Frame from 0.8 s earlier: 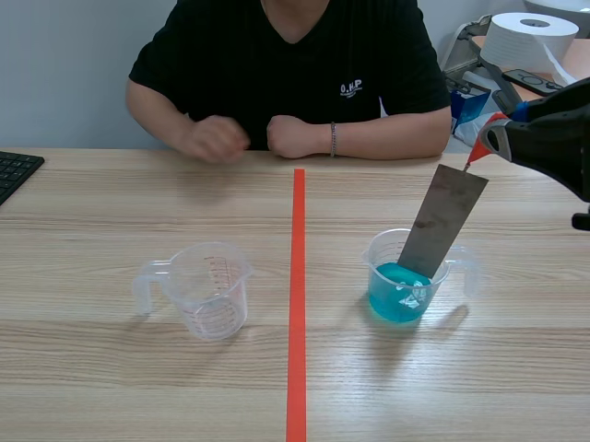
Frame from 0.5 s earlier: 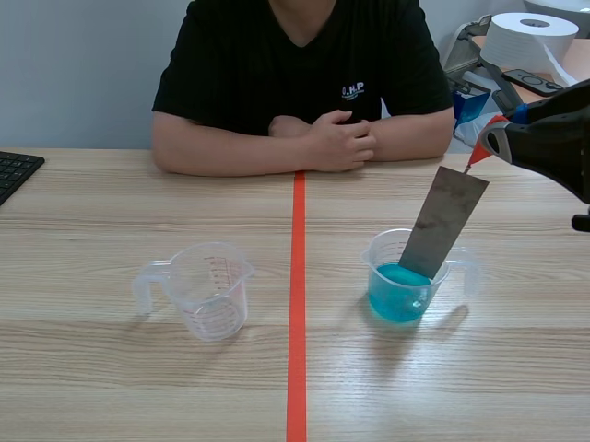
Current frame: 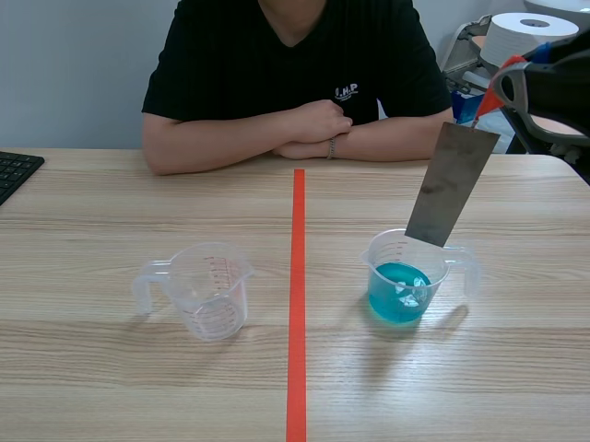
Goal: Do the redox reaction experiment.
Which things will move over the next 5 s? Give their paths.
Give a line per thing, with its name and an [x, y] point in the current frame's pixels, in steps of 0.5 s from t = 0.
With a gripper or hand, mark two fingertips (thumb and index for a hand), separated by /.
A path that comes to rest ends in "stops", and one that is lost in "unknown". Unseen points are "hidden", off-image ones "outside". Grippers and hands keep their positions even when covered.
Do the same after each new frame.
metal plate with red clip: [455, 174] [447, 136] [418, 109] [360, 102] [288, 123] [243, 149] [238, 171] [232, 190] [230, 193] [208, 156] [190, 129]
robot's right gripper: [502, 77]/[503, 76] [504, 36]/[506, 34] outside outside outside [237, 45]/[239, 44] [240, 72]/[241, 71] [224, 113]/[226, 111] [224, 112]/[226, 111] [200, 56]/[202, 54] outside

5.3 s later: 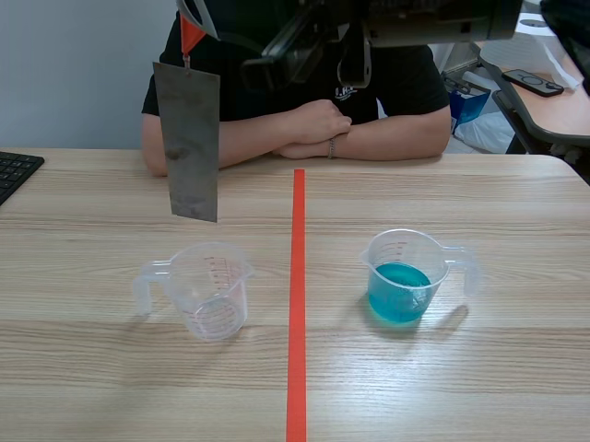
metal plate with red clip: [189, 132] [170, 162] [181, 186] [193, 209] [206, 235] [192, 274] [171, 299] stops
robot's right gripper: outside [153, 28]/[155, 26] [157, 50]/[159, 48] [165, 101]/[167, 100] [191, 158]/[193, 156] [183, 205]/[201, 173] [34, 378]/[86, 251] [114, 287]/[191, 205] [251, 260]/[332, 193] [295, 412]/[385, 307] [395, 405]/[483, 282]

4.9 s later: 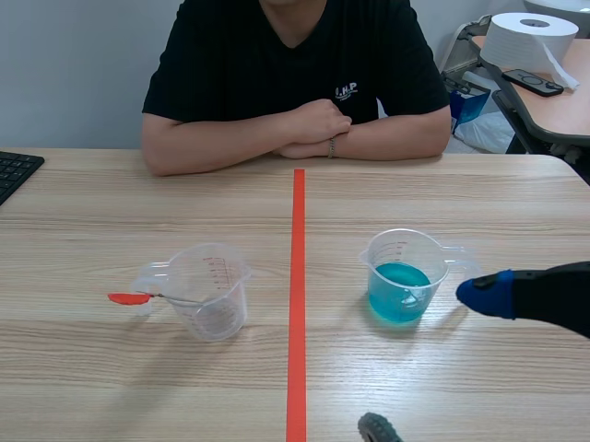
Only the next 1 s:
human hand on the left: [339, 110]/[351, 121] [340, 109]/[353, 120] [103, 198]/[77, 193]
human hand on the right: [279, 138]/[274, 149] [279, 138]/[274, 149] [276, 122]/[271, 132]
robot's right gripper: [376, 417]/[464, 297] [436, 385]/[520, 263] [441, 401]/[520, 273]

